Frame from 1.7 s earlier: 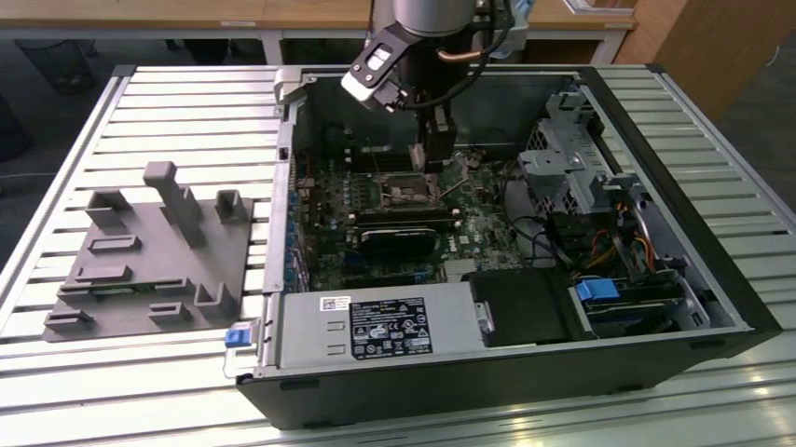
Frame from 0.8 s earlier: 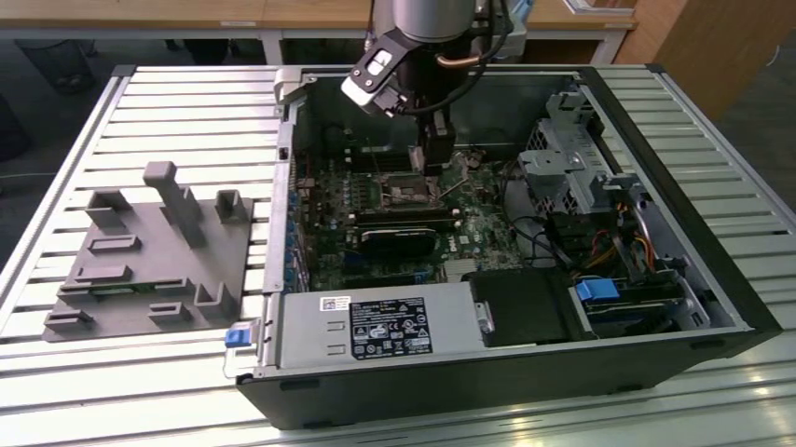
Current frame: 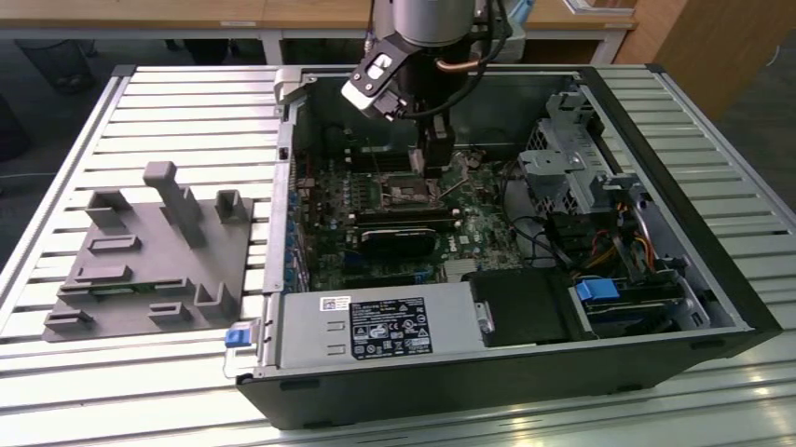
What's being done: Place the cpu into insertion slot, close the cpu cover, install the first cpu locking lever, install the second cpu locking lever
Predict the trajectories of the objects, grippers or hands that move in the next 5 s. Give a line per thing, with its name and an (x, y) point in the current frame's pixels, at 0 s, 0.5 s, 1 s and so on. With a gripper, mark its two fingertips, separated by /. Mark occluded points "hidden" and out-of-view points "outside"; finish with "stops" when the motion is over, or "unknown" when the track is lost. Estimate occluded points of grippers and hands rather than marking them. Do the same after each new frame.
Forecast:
silver cpu chip: (427, 160) (426, 162) (426, 163) (425, 165) (423, 168) (419, 169) (415, 170) (414, 168) (413, 169) (411, 171) (408, 175)
gripper: (439, 203)/(432, 177) (439, 204)/(432, 178) (438, 206)/(432, 179) (438, 208)/(432, 181) (438, 209)/(430, 183) (431, 212)/(423, 186) (427, 211)/(420, 186) (425, 207)/(418, 183) (424, 207)/(418, 183) (419, 210)/(414, 186) (417, 214)/(411, 190)

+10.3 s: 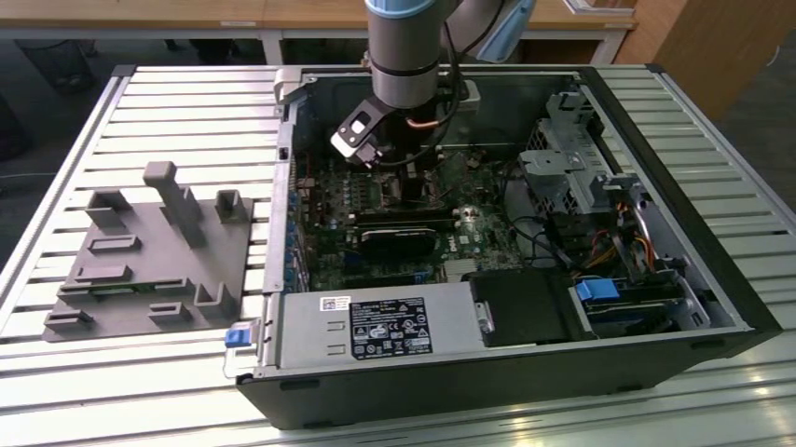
gripper: (416, 228)/(411, 204) (416, 229)/(411, 202) (416, 227)/(411, 200) (416, 224)/(410, 196) (415, 220)/(410, 199) (414, 215)/(412, 204) (414, 209)/(414, 208) stops

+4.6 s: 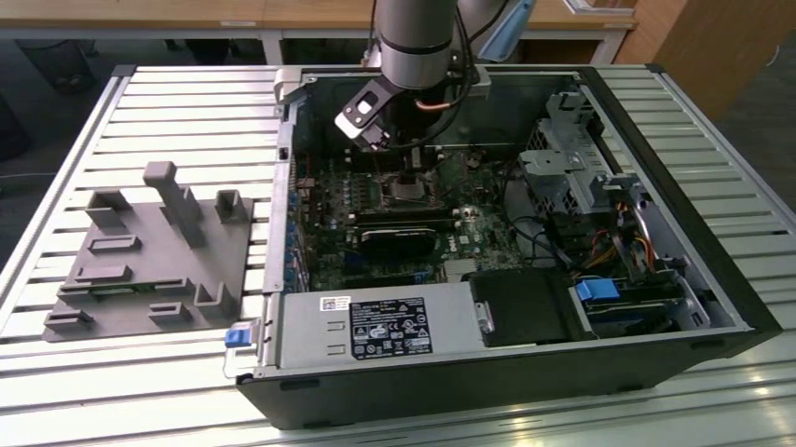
gripper: (414, 207)/(414, 205) (415, 205)/(414, 204) (415, 204)/(414, 203) (415, 203)/(414, 202) (415, 201)/(414, 200) (414, 197)/(414, 196) (414, 189)/(413, 188) (413, 178)/(413, 176) (414, 169)/(413, 167) stops

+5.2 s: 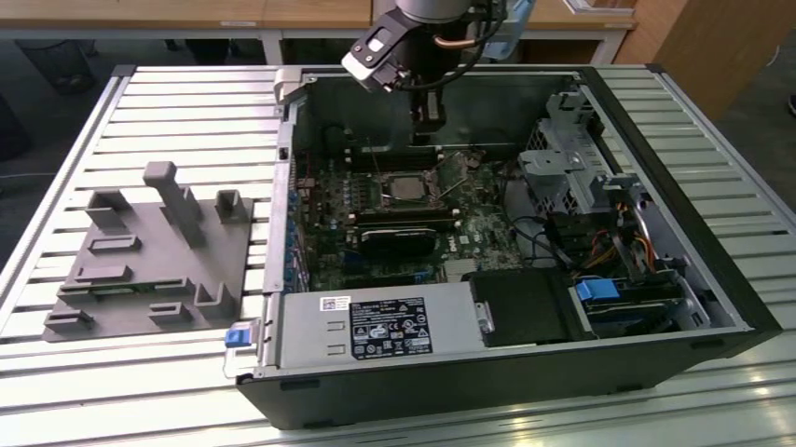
gripper: (424, 170)/(424, 168) (431, 170)/(430, 168) (434, 171)/(434, 169) (439, 171)/(438, 169) (448, 170)/(447, 169) (455, 170)/(455, 169) (459, 173)/(459, 172) (462, 176)/(461, 175) (466, 177)/(465, 176) (470, 179)/(470, 177) (474, 180)/(473, 179)

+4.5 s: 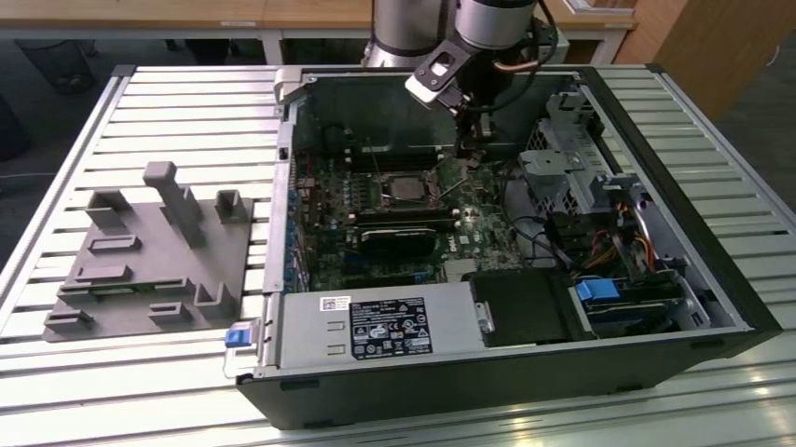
gripper: (470, 179)/(470, 177) (474, 180)/(473, 179) (478, 181)/(477, 179) (483, 180)/(482, 179) (486, 181)/(486, 180) (487, 184)/(487, 183) (486, 186)/(485, 185) stops

